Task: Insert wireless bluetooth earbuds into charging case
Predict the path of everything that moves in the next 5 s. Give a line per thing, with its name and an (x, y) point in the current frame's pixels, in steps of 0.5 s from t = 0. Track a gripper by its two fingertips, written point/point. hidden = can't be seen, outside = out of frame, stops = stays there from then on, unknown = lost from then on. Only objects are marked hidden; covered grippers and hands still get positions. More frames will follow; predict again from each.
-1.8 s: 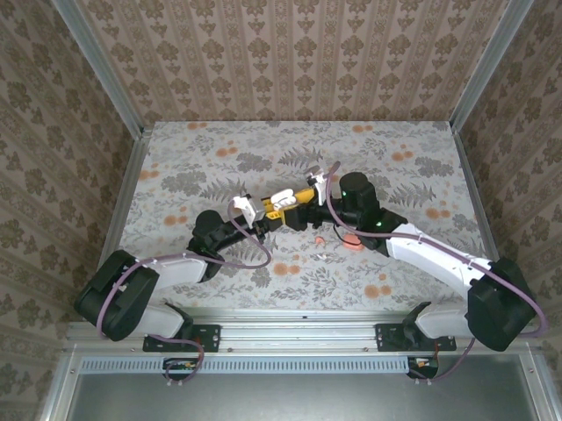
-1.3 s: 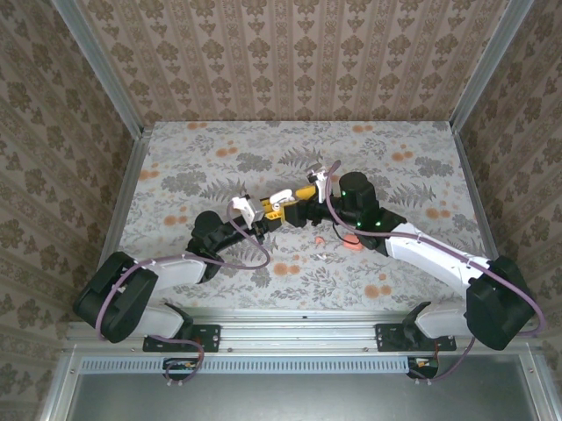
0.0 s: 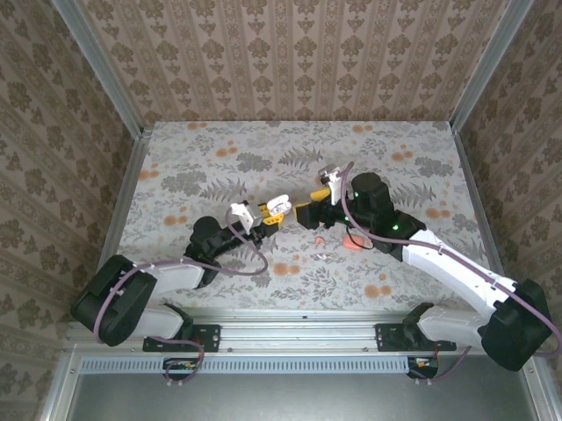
white charging case: (279, 206) (276, 219) (269, 222) (261, 224) (261, 225) (260, 225) (260, 225) (259, 225) (260, 227) stops
white earbud: (275, 211) (273, 225) (267, 226) (258, 229) (258, 230) (258, 231) (258, 231) (258, 231) (259, 232) stops
robot's left gripper: (281, 208)/(284, 214) (278, 222)/(281, 227) (270, 224)/(273, 229) (261, 225)/(265, 230) (260, 228)/(264, 233) (260, 228)/(263, 233) (259, 228)/(263, 233) (258, 227)/(262, 232) (258, 228)/(261, 233) (260, 233)/(264, 237) (262, 231)/(266, 236)
robot's right gripper: (295, 205)/(312, 193) (314, 228)/(333, 223) (322, 232)/(342, 238) (338, 237)/(347, 254) (331, 248)/(338, 264) (325, 250)/(330, 264) (323, 251)/(328, 263) (323, 250)/(326, 260) (323, 251)/(326, 257) (328, 243)/(331, 250) (326, 243)/(331, 256)

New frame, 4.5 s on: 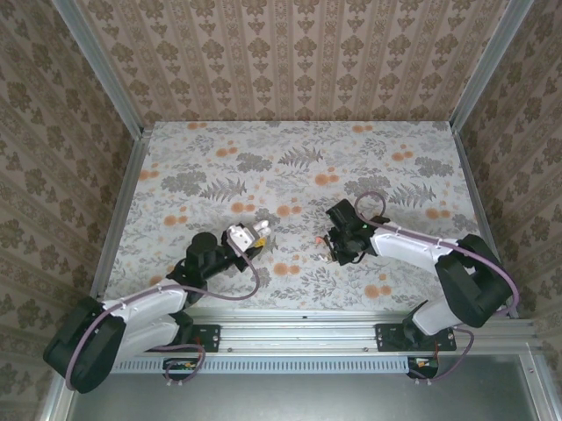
white charging case: (262, 229) (264, 227) (264, 226) (263, 225) (267, 226) (273, 228) (279, 230) (284, 229) (285, 224) (285, 220) (284, 218)
white earbud: (324, 257) (324, 257) (324, 257) (325, 257) hidden hidden hidden (301, 211) (297, 214) (294, 217) hidden
white earbud: (261, 233) (263, 232) (263, 230) (262, 229) (266, 230) (271, 232) (276, 234) (280, 232) (280, 227) (281, 222) (280, 221)
robot's left gripper: (260, 233)/(264, 237) (262, 231)/(266, 236) (262, 230)/(266, 234) (261, 228)/(265, 233) (262, 230)/(265, 234) (268, 237)/(271, 241) (280, 234)/(283, 238) (285, 233)/(287, 237) (285, 227)/(287, 232) (286, 224)/(288, 228) (286, 223)/(288, 227)
robot's right gripper: (328, 243)/(331, 250) (325, 243)/(331, 256) (324, 249)/(328, 260) (325, 253)/(328, 260) (326, 254)/(328, 259) (328, 233)/(331, 237) (319, 210)/(323, 211) (306, 202)/(311, 200) (299, 208)/(304, 204) (297, 210)/(301, 204) (294, 213)/(296, 208)

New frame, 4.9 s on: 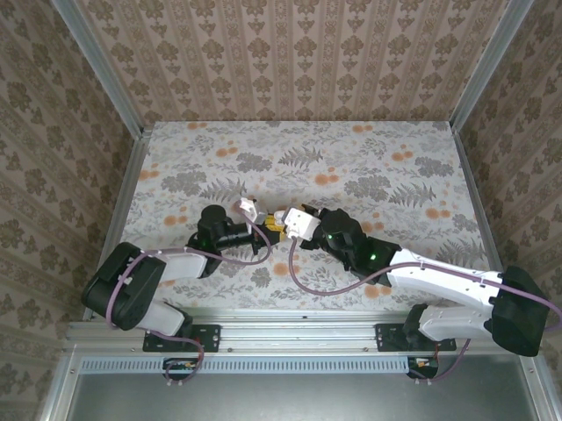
robot's right gripper: (294, 213)/(297, 207) (294, 213)/(296, 208) (294, 216)/(296, 211) (294, 217)/(295, 212) (294, 218)/(296, 213) (292, 221)/(294, 216) (290, 225)/(292, 217) (289, 227)/(293, 215) (292, 223)/(300, 209) (308, 214)/(325, 200) (313, 220)/(333, 202)

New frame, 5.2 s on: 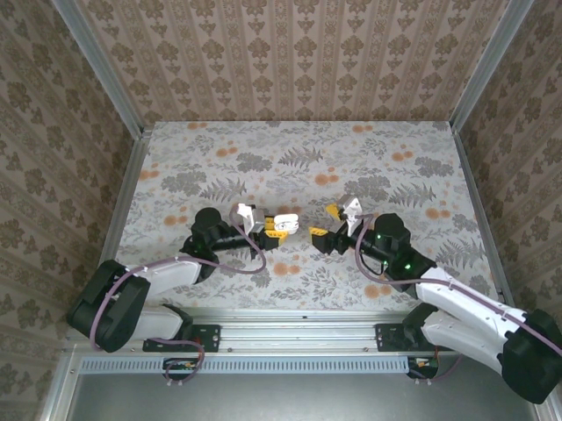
robot's right gripper: (310, 226)/(327, 207) (303, 228)/(317, 209) (300, 227)/(312, 209) (298, 225)/(311, 207) (297, 224)/(309, 207) (295, 224)/(307, 207) (293, 223)/(304, 207) (299, 220)/(311, 202) stops

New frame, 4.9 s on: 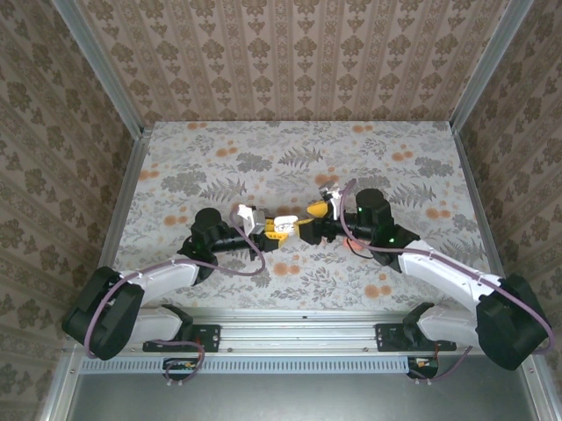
robot's left gripper: (287, 228)/(288, 234) (289, 227)/(290, 233) (294, 226)/(295, 233) (295, 227)/(295, 233) (294, 226)/(295, 232) (294, 223)/(295, 229) (294, 227)/(295, 233) (294, 228)/(295, 234) (294, 228)/(295, 234) (294, 227)/(295, 234) (280, 205)/(292, 234)
robot's right gripper: (295, 222)/(308, 207) (307, 217)/(319, 201) (303, 216)/(309, 202) (295, 213)/(298, 202) (292, 219)/(294, 209) (298, 222)/(299, 211) (309, 230)/(311, 208) (307, 235)/(308, 214) (301, 237)/(300, 221) (299, 232)/(299, 225) (304, 229)/(304, 223)

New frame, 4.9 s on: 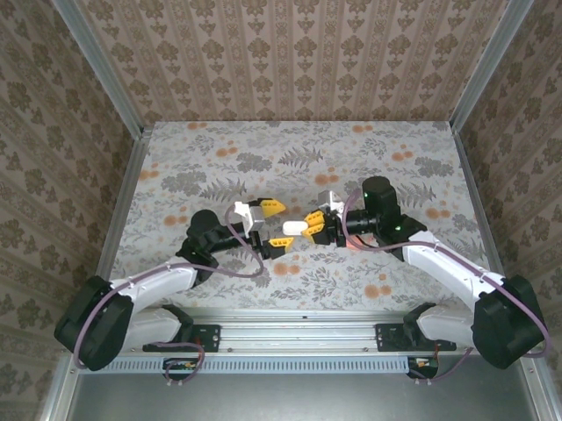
white charging case: (295, 228) (295, 220) (276, 219) (257, 217) stops
robot's left gripper: (286, 208)/(294, 237) (241, 191)/(267, 211) (193, 202)/(226, 204) (182, 208)/(214, 205) (184, 209)/(215, 206) (187, 211)/(218, 208) (191, 206)/(220, 203) (223, 195)/(250, 195) (262, 196)/(287, 200) stops
robot's right gripper: (302, 230)/(303, 224) (302, 223)/(304, 219) (282, 210)/(285, 209) (256, 215)/(260, 216) (255, 216)/(260, 217) (259, 212)/(267, 215) (273, 212)/(283, 216) (324, 209)/(344, 214) (356, 230)/(381, 240) (345, 229)/(367, 239) (341, 238)/(364, 245)

